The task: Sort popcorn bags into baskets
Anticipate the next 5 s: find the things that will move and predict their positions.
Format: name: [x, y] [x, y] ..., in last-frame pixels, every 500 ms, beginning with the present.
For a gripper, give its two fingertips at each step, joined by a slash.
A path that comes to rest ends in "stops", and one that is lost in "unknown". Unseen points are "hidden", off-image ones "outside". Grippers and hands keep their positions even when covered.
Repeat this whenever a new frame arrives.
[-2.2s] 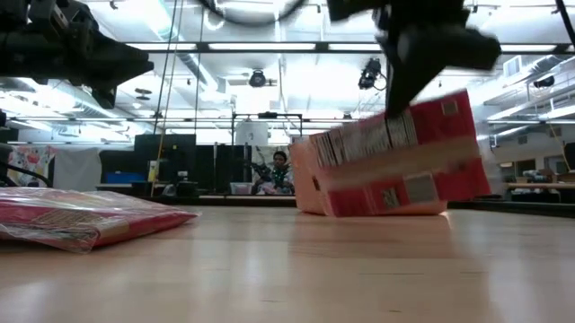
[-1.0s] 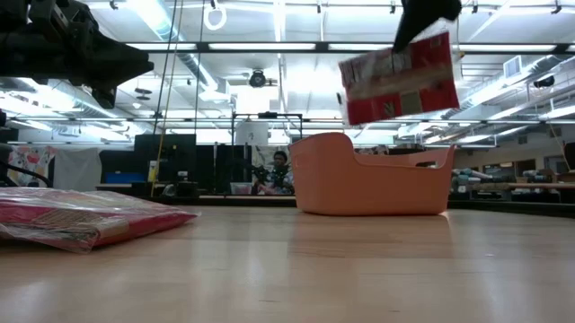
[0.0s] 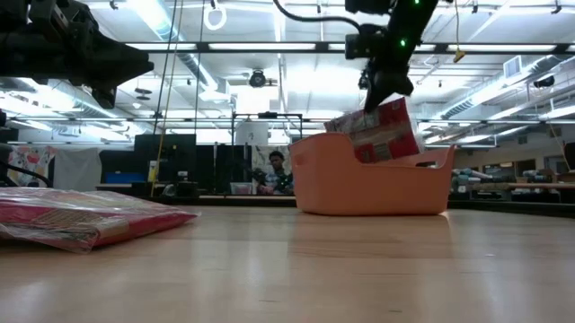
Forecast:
red popcorn bag: [375, 135] [382, 159] hidden hidden hidden hidden hidden hidden hidden hidden hidden
red popcorn bag: [76, 218] [76, 218] [76, 218] [76, 218] [76, 218] [76, 218] [76, 218] [76, 218] [131, 218] [258, 223] [292, 229]
robot's left gripper: [152, 65]/[149, 57] [152, 65]/[149, 57] [152, 65]/[149, 57] [152, 65]/[149, 57] [153, 66]/[151, 58] [153, 68]/[151, 61] [145, 45]/[139, 36] [136, 26]/[129, 16] [138, 33]/[131, 23] [140, 37]/[133, 28] [142, 43]/[135, 33]
robot's right gripper: [366, 111]/[366, 111] [375, 142]/[375, 142] [410, 154]/[408, 151] [388, 129]/[385, 128] [349, 128]/[345, 127] [214, 123]/[215, 121] [74, 158]/[89, 156] [29, 162]/[56, 157] [116, 236]/[131, 226] [278, 225]/[275, 213] [339, 178]/[315, 165]

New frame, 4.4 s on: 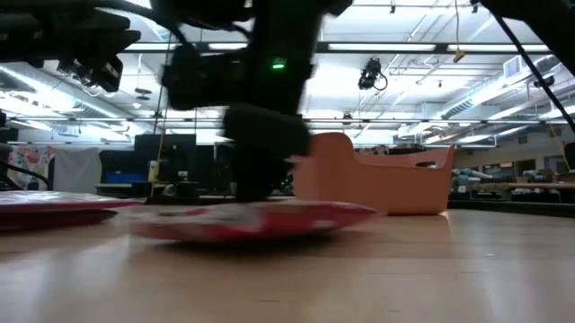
red popcorn bag: [252, 222] [285, 228] [312, 233] [317, 230] [337, 187] [369, 109] [378, 108] [374, 151] [374, 165] stops
robot's left gripper: [138, 35]/[131, 25] [142, 43]/[135, 33] [143, 45]/[138, 35] [143, 45]/[137, 36] [143, 45]/[137, 36] [143, 45]/[137, 36] [145, 47]/[140, 38] [145, 49]/[140, 40] stops
robot's right gripper: [245, 238]/[245, 227] [318, 177]/[300, 166] [405, 215]/[367, 193] [380, 252]/[350, 226] [370, 215]/[365, 211] [387, 86]/[385, 84] [400, 105]/[398, 103] [380, 155]/[378, 152] [380, 135]/[376, 130] outside/[565, 151] outside

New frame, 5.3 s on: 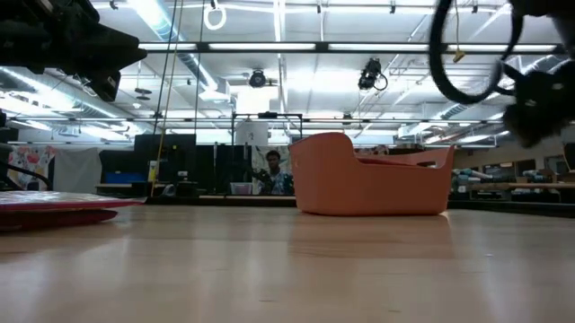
red popcorn bag: hidden hidden hidden [478, 217] [470, 216] [470, 216] [456, 201] [422, 163] [387, 124] [372, 114] [384, 145]
robot's right gripper: outside [417, 174]/[407, 166] [384, 191]/[376, 183] [537, 223]/[512, 206] [512, 197]/[492, 181] [502, 236]/[484, 216] [489, 232]/[485, 228] [451, 170]/[451, 170] [379, 58]/[379, 57] [373, 106]/[373, 105] [388, 146]/[385, 142]

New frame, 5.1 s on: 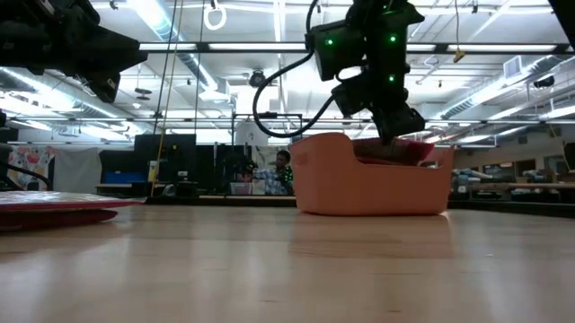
red popcorn bag: [49, 201] [49, 201] [49, 201] [49, 201] [49, 201] [49, 201] [70, 202] [184, 211] [318, 225] [323, 227] [323, 227]
red popcorn bag: [36, 219] [36, 219] [36, 219] [36, 219] [36, 219] [36, 219] [49, 220] [116, 224] [176, 222] stops
robot's left gripper: [145, 56]/[140, 47] [145, 56]/[140, 47] [131, 50]/[123, 40] [156, 51]/[151, 41] [59, 134]/[54, 123] outside outside [175, 196]/[176, 191] [192, 175]/[192, 165] [183, 206]/[183, 200] [188, 206]/[189, 200]
robot's right gripper: [387, 144]/[384, 137] [378, 130]/[373, 123] [275, 72]/[277, 70] [301, 105]/[301, 101] [340, 76]/[341, 73] [358, 79]/[357, 75] [356, 72]/[356, 68] [354, 67]/[354, 64] [331, 79]/[327, 75] [373, 168]/[348, 141] [412, 211]/[375, 183]

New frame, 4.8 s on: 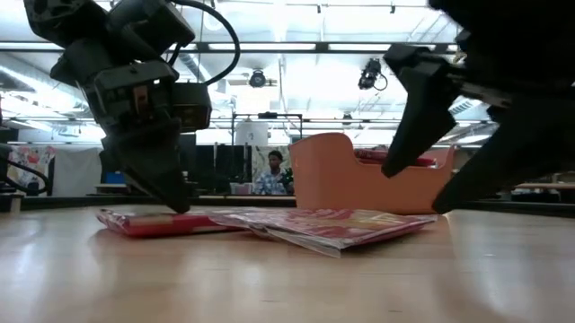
red popcorn bag: [323, 227] [323, 227] [323, 227] [322, 223] [319, 199] [313, 192] [317, 211] [321, 220] [322, 221] [326, 222] [327, 222]
robot's left gripper: [187, 206]/[188, 200] [188, 205]/[190, 199] [188, 205]/[190, 199] [189, 205]/[190, 199] [204, 175]/[203, 166] [222, 138]/[206, 133] [251, 174]/[235, 190] [249, 177]/[242, 185] [256, 159]/[241, 174] [253, 197]/[228, 224] [261, 191]/[239, 217]
robot's right gripper: [428, 210]/[382, 176] [412, 218]/[376, 191] [410, 241]/[379, 215] [394, 233]/[391, 231] [384, 183]/[384, 183] [373, 183]/[373, 183] [358, 180]/[358, 180] [357, 177]/[354, 175] [356, 191]/[347, 182] [353, 208]/[347, 200] [356, 211]/[349, 206]

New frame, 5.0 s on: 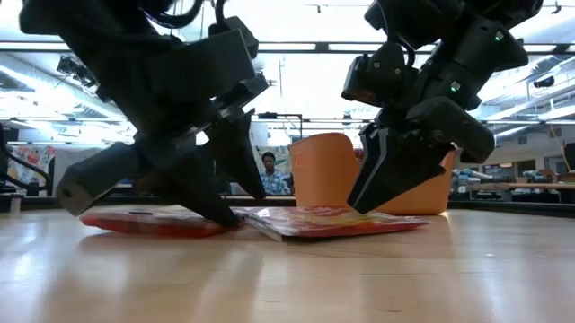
red popcorn bag: [327, 222] [328, 198] [328, 174] [329, 153] [329, 144] [335, 93] [342, 79] [358, 116] [375, 148] stops
robot's left gripper: [261, 191]/[239, 217] [254, 213]/[250, 218] [246, 167]/[246, 167] [263, 112]/[262, 112] [275, 96]/[275, 96] [264, 78]/[260, 66] [209, 115]/[204, 106] [189, 126]/[184, 119] [184, 128]/[177, 120] [140, 164]/[122, 158] [128, 192]/[93, 209]
robot's right gripper: [356, 211]/[349, 206] [358, 212]/[349, 205] [371, 140]/[350, 124] [369, 127]/[350, 110] [353, 131]/[351, 128] [363, 117]/[361, 115] [347, 40]/[346, 37] [357, 124]/[357, 122] [372, 157]/[369, 149] [374, 114]/[374, 101] [355, 94]/[357, 81]

